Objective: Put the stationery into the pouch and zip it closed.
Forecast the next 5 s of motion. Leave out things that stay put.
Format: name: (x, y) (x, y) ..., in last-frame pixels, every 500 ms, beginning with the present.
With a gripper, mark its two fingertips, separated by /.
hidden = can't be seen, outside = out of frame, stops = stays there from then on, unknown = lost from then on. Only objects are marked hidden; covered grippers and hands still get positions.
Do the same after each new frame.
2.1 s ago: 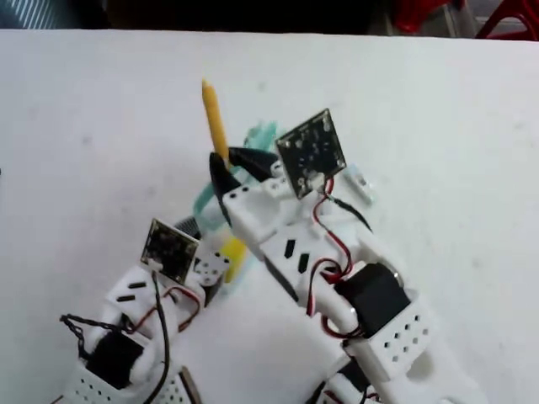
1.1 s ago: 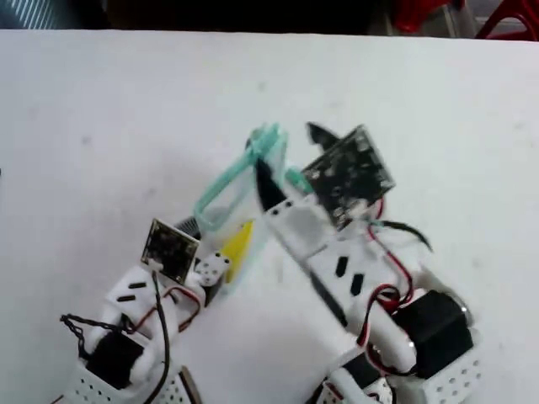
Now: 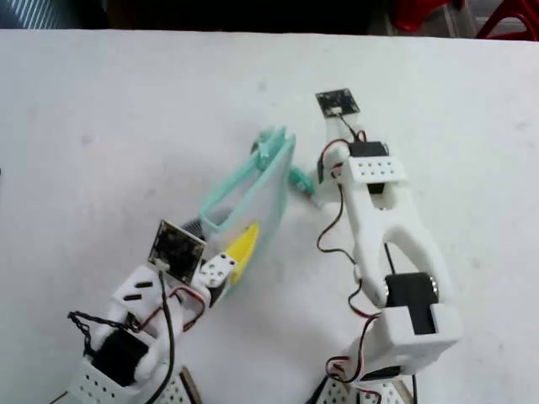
green and white glue stick: (309, 188) (309, 188) (307, 188) (309, 186) (342, 198) (380, 211) (425, 227) (403, 225) (390, 228) stops
right gripper: (321, 194)/(347, 177) (308, 197)/(334, 178) (303, 200)/(323, 179) (307, 196)/(320, 183) (347, 211)/(359, 199) (393, 228)/(405, 217) (446, 247)/(456, 233) (425, 244)/(436, 227) (412, 241)/(427, 227) (396, 234)/(426, 232) (384, 227)/(425, 235)

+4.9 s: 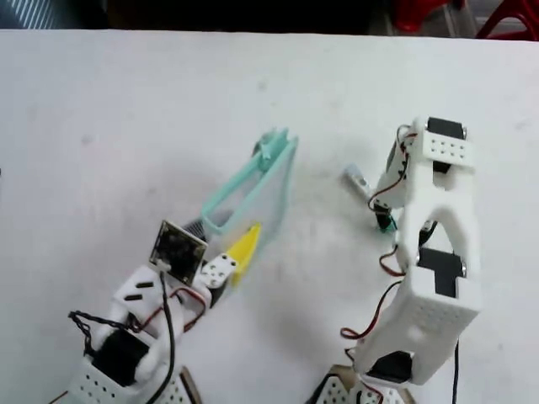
green and white glue stick: (391, 225) (391, 225) (391, 225) (391, 225) (390, 225) (390, 226) (390, 226) (391, 226) (391, 222) (392, 207) (394, 191)
right gripper: (383, 228)/(425, 236) (386, 224)/(423, 231) (389, 220)/(421, 227) (390, 217)/(418, 224) (383, 216)/(416, 227) (378, 215)/(412, 229) (383, 215)/(407, 232) (389, 215)/(402, 234) (393, 212)/(399, 231) (393, 194)/(404, 208) (393, 176)/(409, 185)

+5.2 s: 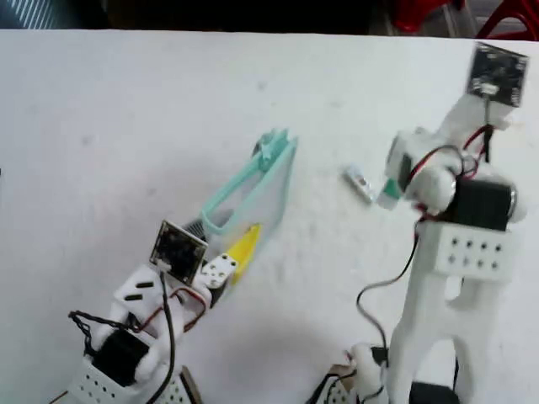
teal mesh zipper pouch: (251, 205) (251, 205) (251, 205) (251, 205) (252, 205) (252, 206) (252, 206) (247, 204) (255, 207) (262, 209) (244, 200)
green and white glue stick: (394, 184) (355, 177) (351, 176) (340, 162) (299, 149) (257, 137) (228, 135) (216, 138) (232, 149) (246, 154) (236, 136)
left gripper: (235, 210)/(259, 224) (235, 210)/(259, 224) (235, 210)/(259, 224) (235, 210)/(259, 224) (236, 211)/(260, 225) (236, 212)/(261, 225) (237, 212)/(261, 226) (232, 209)/(257, 224) (232, 207)/(256, 223) (233, 206)/(254, 222) (226, 206)/(242, 215)
right gripper: (392, 169)/(411, 176) (329, 173)/(360, 167) (328, 170)/(360, 162) (319, 148)/(358, 137) (278, 140)/(313, 127) (238, 133)/(268, 118) (208, 132)/(235, 115) (195, 132)/(219, 115) (211, 140)/(236, 124) (226, 145)/(253, 129) (214, 122)/(242, 107)

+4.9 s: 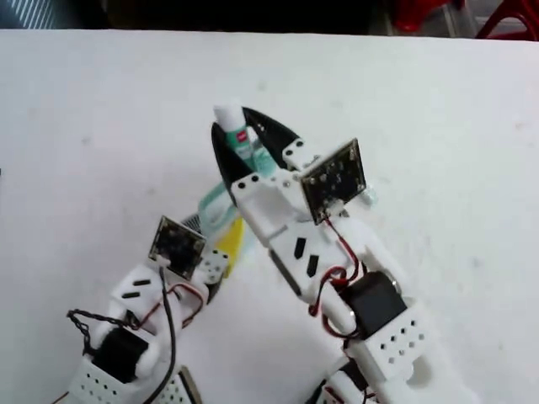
green and white glue stick: (237, 137) (235, 133) (312, 146) (392, 192) (373, 208) (347, 204) (346, 205) (345, 206) (339, 197) (301, 161) (235, 138)
left gripper: (226, 206)/(242, 215) (227, 206)/(243, 215) (227, 206)/(244, 215) (227, 206)/(244, 215) (227, 206)/(244, 215) (227, 206)/(244, 215) (227, 206)/(244, 215) (229, 206)/(248, 218) (232, 207)/(256, 223) stops
right gripper: (215, 123)/(243, 108) (213, 120)/(241, 106) (291, 125)/(323, 114) (376, 184)/(405, 185) (360, 198)/(385, 199) (333, 194)/(357, 189) (332, 195)/(356, 190) (331, 194)/(355, 189) (323, 180)/(350, 174) (280, 139)/(312, 125) (214, 128)/(241, 113)

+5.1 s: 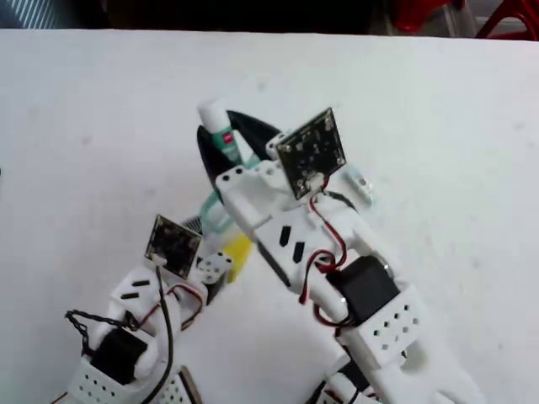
teal mesh zipper pouch: (248, 201) (242, 199) (253, 202) (255, 203) (239, 193) stops
green and white glue stick: (221, 134) (215, 138) (232, 142) (245, 157) (273, 164) (307, 195) (343, 242) (365, 269) (363, 263) (360, 256) (362, 251)
left gripper: (231, 207)/(255, 223) (225, 203)/(249, 221) (228, 202)/(250, 221) (227, 202)/(249, 221) (219, 201)/(239, 213) (216, 201)/(235, 211) (216, 201)/(236, 212) (216, 201)/(237, 212) (216, 201)/(237, 212) (219, 202)/(240, 215) (220, 202)/(242, 215)
right gripper: (200, 126)/(227, 111) (195, 129)/(219, 114) (212, 132)/(237, 118) (222, 149)/(247, 132) (252, 156)/(276, 140) (287, 188)/(309, 173) (324, 235)/(343, 222) (346, 263)/(364, 250) (344, 258)/(364, 244) (343, 253)/(364, 238) (346, 244)/(364, 233)

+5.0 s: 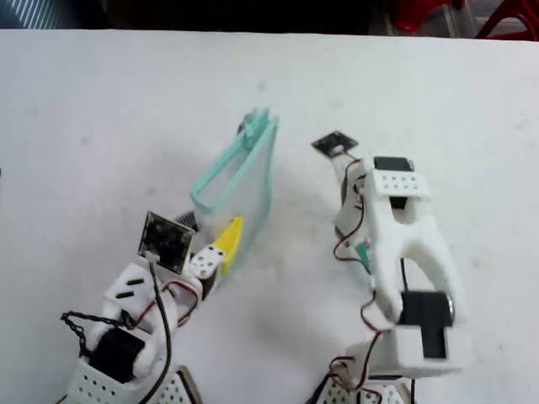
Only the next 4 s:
teal mesh zipper pouch: (236, 192) (236, 192) (236, 192) (236, 192) (235, 192) (239, 195) (244, 198) stops
green and white glue stick: (362, 251) (285, 125) (243, 118) (215, 114) (206, 114) (210, 126) (218, 141) (223, 149) (224, 148)
right gripper: (346, 244)/(364, 233) (265, 106)/(296, 98) (219, 104)/(249, 91) (188, 104)/(217, 86) (179, 104)/(207, 86) (184, 116)/(211, 98) (193, 131)/(219, 114) (199, 138)/(223, 121) (200, 135)/(223, 119)

